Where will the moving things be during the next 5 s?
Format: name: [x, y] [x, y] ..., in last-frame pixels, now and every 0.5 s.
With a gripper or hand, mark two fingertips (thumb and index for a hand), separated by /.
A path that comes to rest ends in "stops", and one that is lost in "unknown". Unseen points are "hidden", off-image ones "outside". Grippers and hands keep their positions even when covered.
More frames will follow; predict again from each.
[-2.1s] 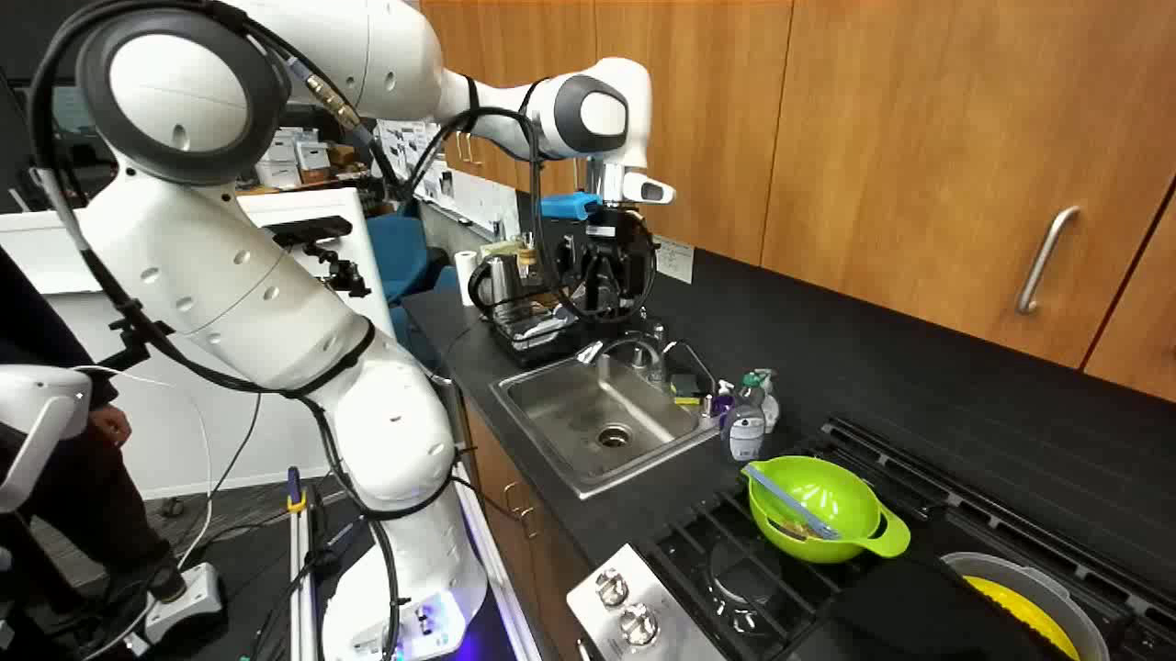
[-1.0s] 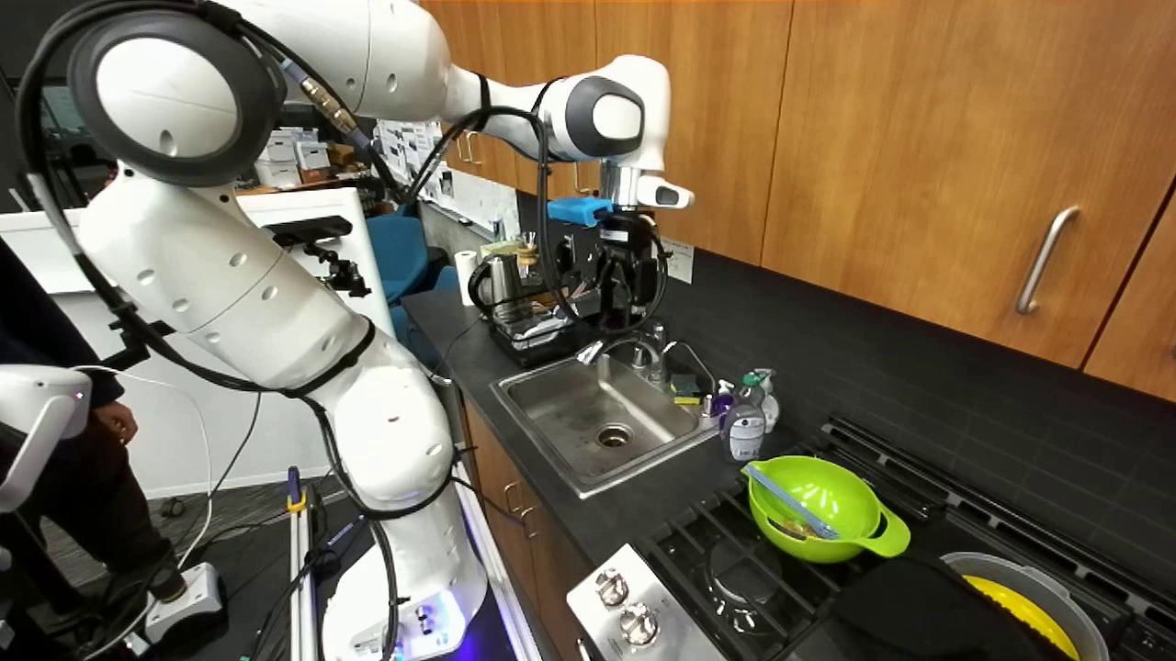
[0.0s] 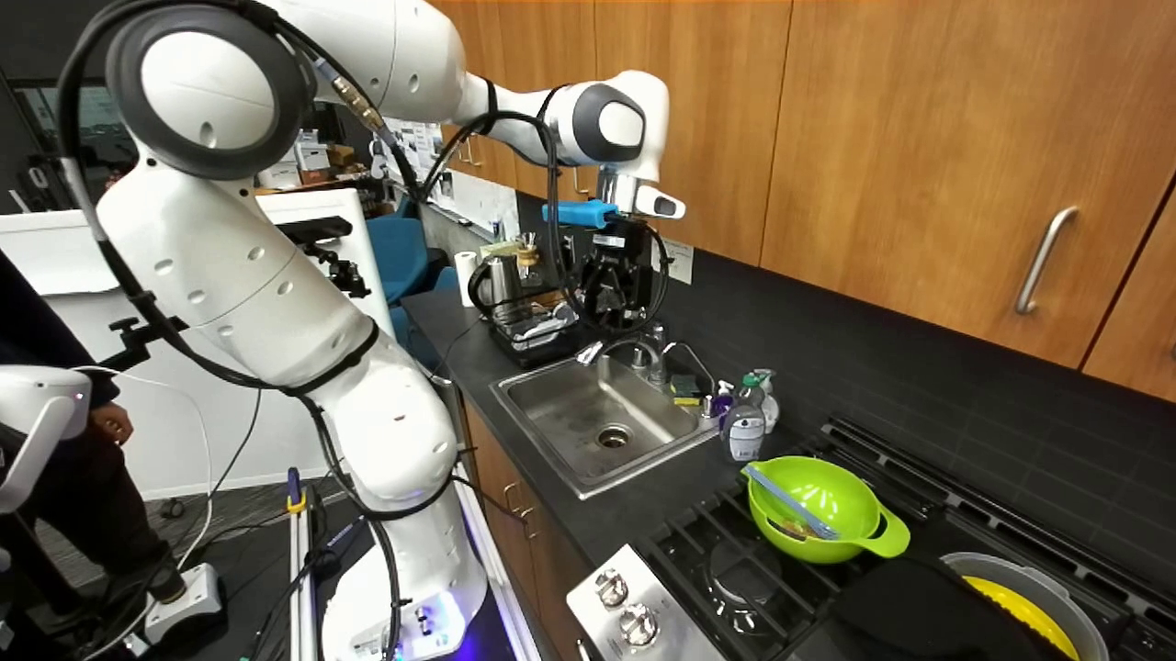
human hand on the left: outside outside outside [15, 305]/[35, 312] outside [23, 330]/[41, 345] [26, 338]/[44, 354] outside outside [40, 307]/[70, 321] [38, 282]/[69, 297]
human hand on the right: [116, 435]/[125, 441] [118, 437]/[127, 443] [119, 439]/[129, 446] [160, 425]/[172, 434] [194, 419]/[207, 428] stops
gripper: [624, 334]/[591, 320] [645, 325]/[616, 310] [664, 327]/[639, 307] [673, 327]/[648, 307] [673, 348]/[661, 315] [666, 345]/[662, 308] [700, 347]/[700, 308] [698, 354]/[700, 317] [707, 384]/[716, 349] [694, 426]/[714, 394] [688, 433]/[709, 403]

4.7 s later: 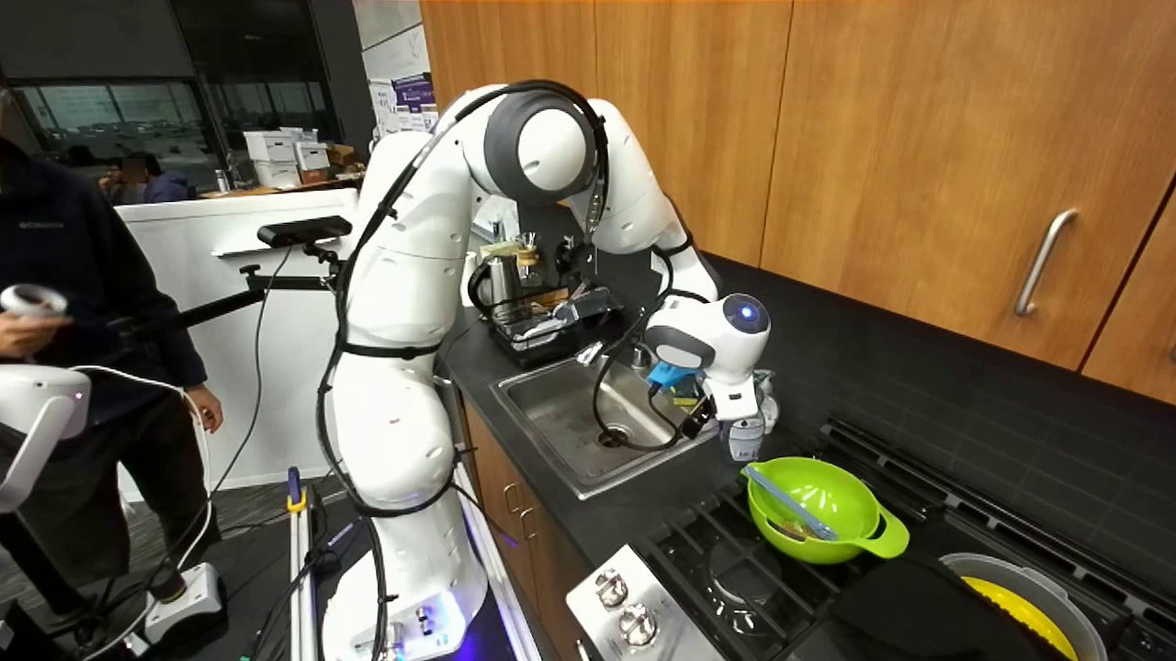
human hand on the left: [40, 307]/[70, 321] [37, 270]/[68, 285] [13, 291]/[35, 306] [21, 312]/[44, 325] [30, 318]/[56, 330] [27, 292]/[55, 303] [41, 282]/[69, 291] [63, 282]/[92, 293] [76, 283]/[105, 294] [74, 285]/[103, 296] [76, 296]/[103, 309]
gripper: [691, 432]/[712, 401] [680, 439]/[701, 409] [673, 467]/[701, 439] [703, 483]/[736, 456] [718, 475]/[748, 446] [712, 474]/[738, 442] [705, 474]/[726, 439] [700, 473]/[719, 438] [688, 471]/[708, 439] [690, 468]/[710, 438] [705, 463]/[726, 432]

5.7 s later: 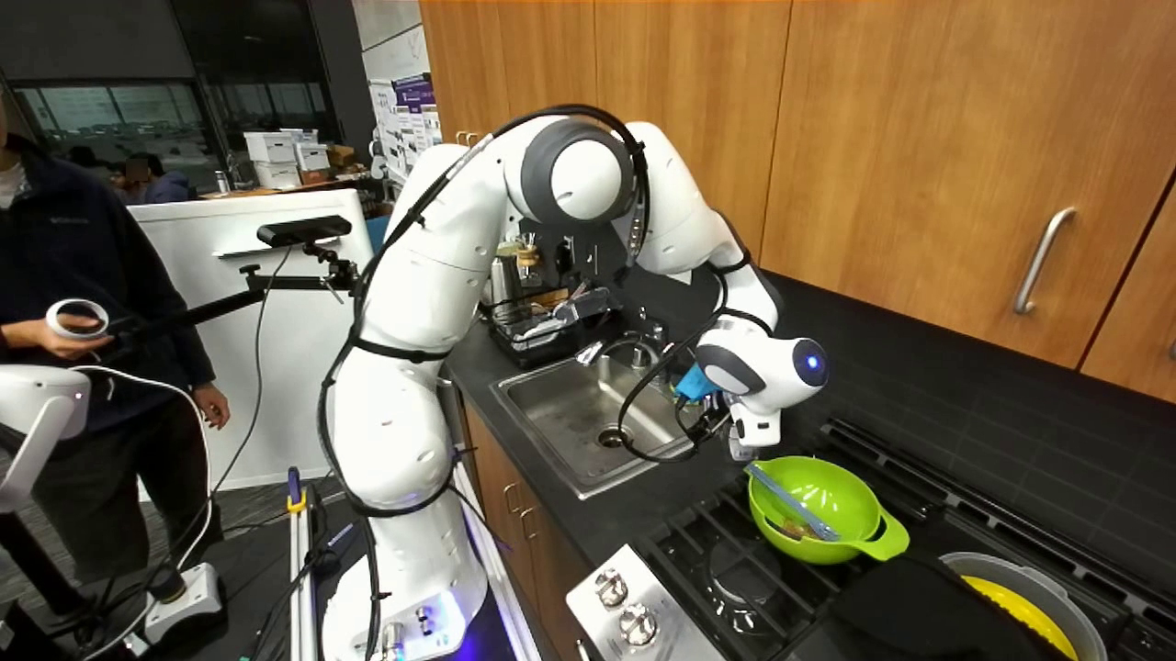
human hand on the left: [88, 321]/[110, 340] [73, 339]/[87, 357] [59, 353]/[73, 369] [68, 342]/[80, 359] [76, 332]/[87, 349] [83, 326]/[92, 342] [81, 311]/[92, 327] [86, 307]/[97, 323] [98, 310]/[107, 328] [108, 314]/[118, 334] [107, 318]/[118, 338]
gripper: [690, 432]/[711, 403] [671, 414]/[696, 386] [691, 402]/[722, 378] [743, 388]/[784, 370] [760, 395]/[800, 376] [755, 401]/[794, 382] [749, 404]/[788, 385] [737, 404]/[775, 384] [734, 399]/[771, 378] [728, 396]/[763, 375] [724, 396]/[759, 375]

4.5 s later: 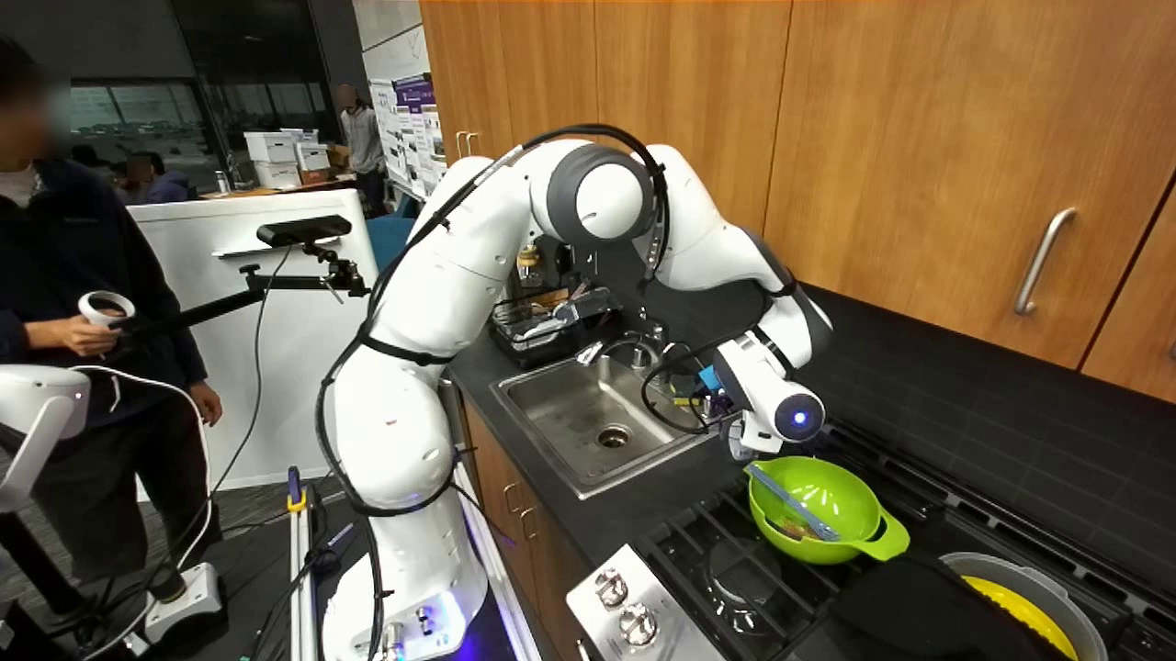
human hand on the left: [108, 314]/[118, 334] [107, 317]/[118, 337] [107, 330]/[121, 349] [108, 335]/[123, 353] [109, 340]/[124, 357] [110, 343]/[125, 360] [112, 340]/[129, 361] [117, 340]/[139, 363] [119, 339]/[145, 364] [123, 338]/[148, 364] [134, 340]/[160, 366]

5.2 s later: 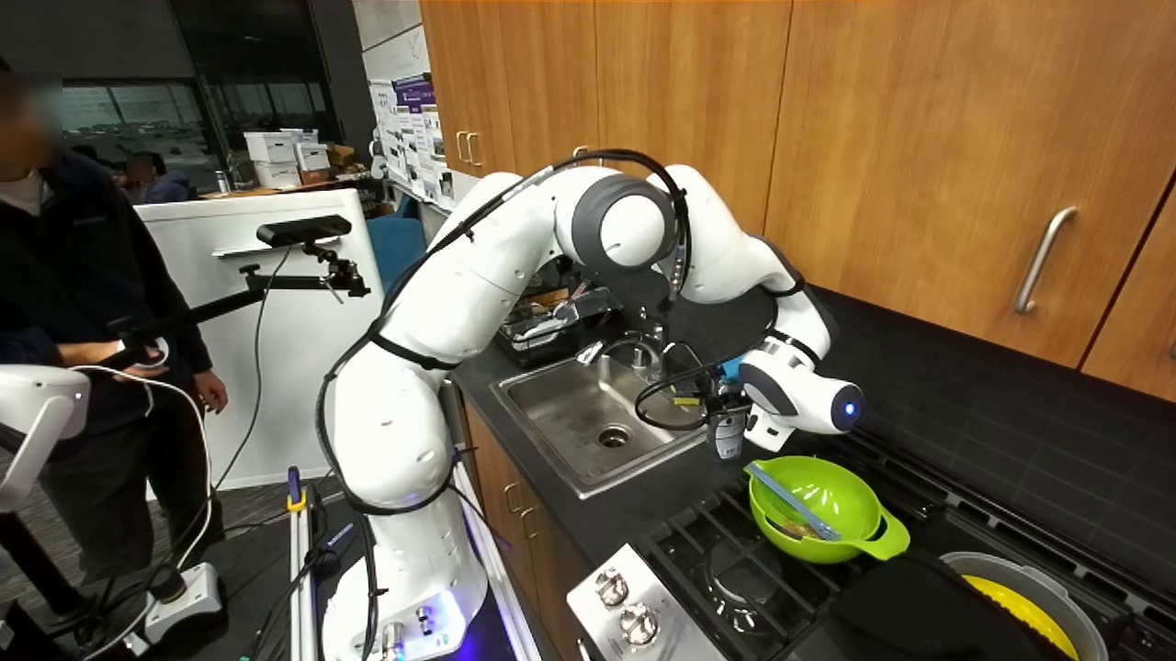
human hand on the left: [140, 342]/[167, 367] [147, 342]/[172, 366] [153, 343]/[178, 364] [162, 345]/[186, 363] [172, 342]/[195, 362] [178, 336]/[206, 348] [179, 334]/[207, 344] [177, 334]/[205, 345] [175, 334]/[203, 345] [170, 331]/[198, 342] [163, 326]/[191, 338]
gripper: [707, 399]/[741, 386] [689, 389]/[720, 375] [689, 389]/[719, 374] [692, 392]/[723, 376] [699, 399]/[731, 383] [700, 406]/[730, 389] [695, 415]/[722, 397] [698, 417]/[724, 398] [698, 415]/[722, 399] [701, 413]/[716, 402] [700, 417]/[727, 399]

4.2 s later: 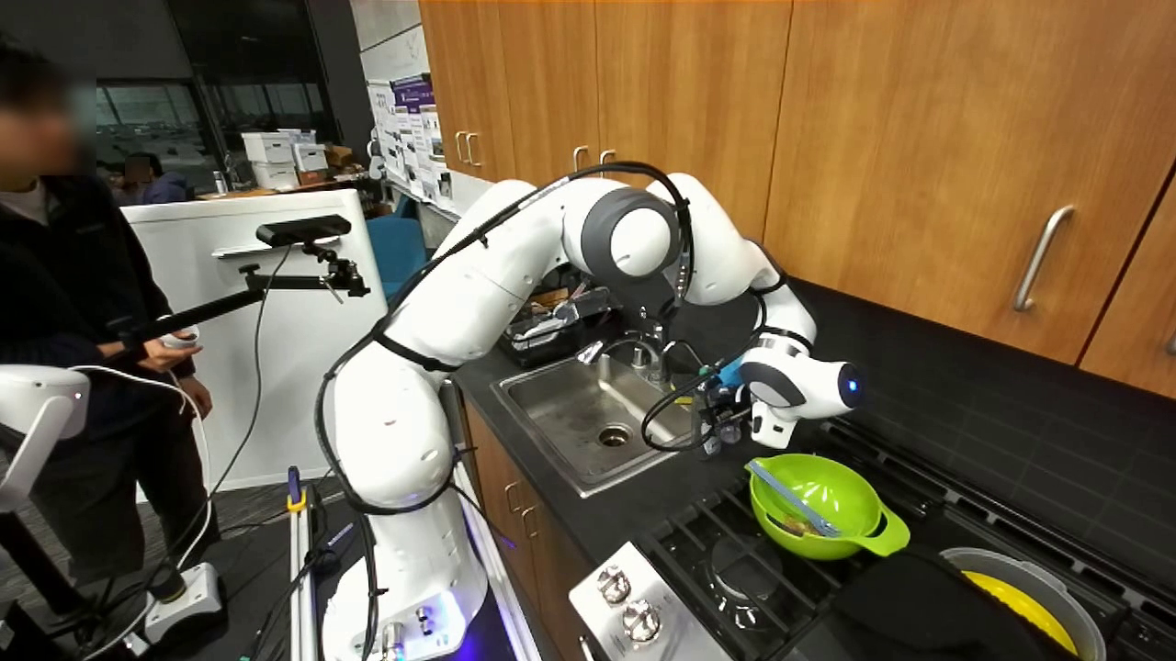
human hand on the left: [175, 334]/[202, 345] [167, 329]/[195, 341] [160, 324]/[188, 336] [140, 314]/[167, 328] [70, 286]/[94, 305] [42, 298]/[65, 319] [24, 307]/[46, 330] [41, 311]/[63, 333] [72, 312]/[93, 334] [84, 311]/[100, 338] [82, 308]/[95, 337]
human hand on the right: [189, 408]/[202, 417] [191, 409]/[203, 418] [192, 410]/[205, 419] [193, 414]/[206, 423] [193, 426]/[206, 435] [186, 424]/[198, 433] [182, 420]/[194, 429] [188, 416]/[201, 425] [225, 410]/[236, 418] [263, 406]/[273, 412] [263, 409]/[274, 417]
gripper: [700, 414]/[717, 402] [700, 415]/[720, 401] [699, 417]/[726, 399] [701, 418]/[727, 397] [701, 415]/[728, 393] [679, 423]/[712, 404] [681, 420]/[718, 401] [682, 409]/[719, 389] [684, 396]/[721, 376] [702, 349]/[743, 336] [711, 347]/[753, 343]

